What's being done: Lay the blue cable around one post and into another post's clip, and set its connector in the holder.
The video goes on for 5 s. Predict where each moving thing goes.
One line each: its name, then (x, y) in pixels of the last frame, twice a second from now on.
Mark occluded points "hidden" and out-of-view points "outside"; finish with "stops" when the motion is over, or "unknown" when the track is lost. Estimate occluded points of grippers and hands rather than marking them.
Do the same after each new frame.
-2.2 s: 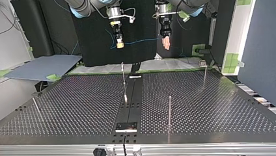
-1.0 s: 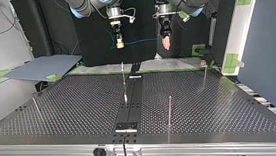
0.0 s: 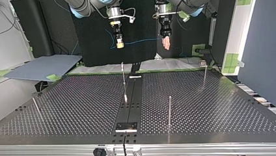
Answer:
robot's left gripper: (166, 42) (166, 42) (166, 42) (166, 42) (166, 42) (166, 42) (166, 42) (166, 42) (166, 41) (166, 35) (165, 38)

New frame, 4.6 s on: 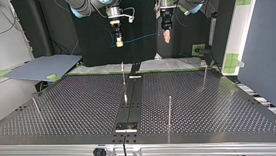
blue cable: (138, 38) (140, 41) (141, 47) (142, 57) (144, 66) (147, 77) (150, 91) (152, 103) (153, 112) (151, 107) (150, 105)
robot's left gripper: (167, 35) (165, 38) (170, 42) (171, 55) (181, 66) (193, 82) (201, 97) (199, 109) (201, 124) (197, 115) (192, 107)
robot's right gripper: (120, 44) (124, 45) (122, 51) (118, 62) (110, 73) (107, 82) (109, 93) (100, 109) (102, 109) (100, 101) (96, 94)

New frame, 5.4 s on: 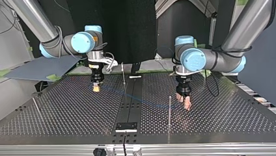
blue cable: (149, 103) (146, 97) (143, 90) (142, 85) (141, 82) (141, 82) (142, 82) (142, 81) (143, 79) (146, 74) (149, 72)
robot's right gripper: (98, 87) (101, 72) (96, 63) (98, 49) (95, 38) (90, 42) (90, 41) (93, 40) (95, 35) (98, 25) (97, 30)

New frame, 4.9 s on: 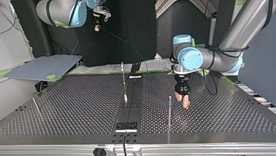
blue cable: (148, 72) (151, 70) (154, 72) (154, 74) (156, 77) stops
robot's left gripper: (182, 98) (182, 98) (182, 98) (183, 98) (183, 98) (183, 98) (182, 98) (179, 100) (182, 98) (183, 97) (179, 94)
robot's right gripper: (98, 28) (97, 35) (95, 44) (86, 49) (83, 59) (80, 63) (83, 61) stops

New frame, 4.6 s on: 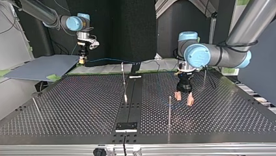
robot's left gripper: (184, 96) (178, 94) (179, 96) (178, 92) (183, 95) (192, 98) (196, 95) (194, 98) (190, 92) (182, 97) (185, 92)

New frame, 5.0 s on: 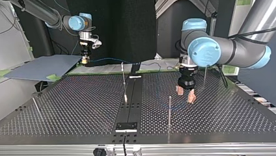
robot's left gripper: (185, 92) (190, 87) (205, 88) (209, 94) (208, 99) (208, 88) (208, 87) (197, 89) stops

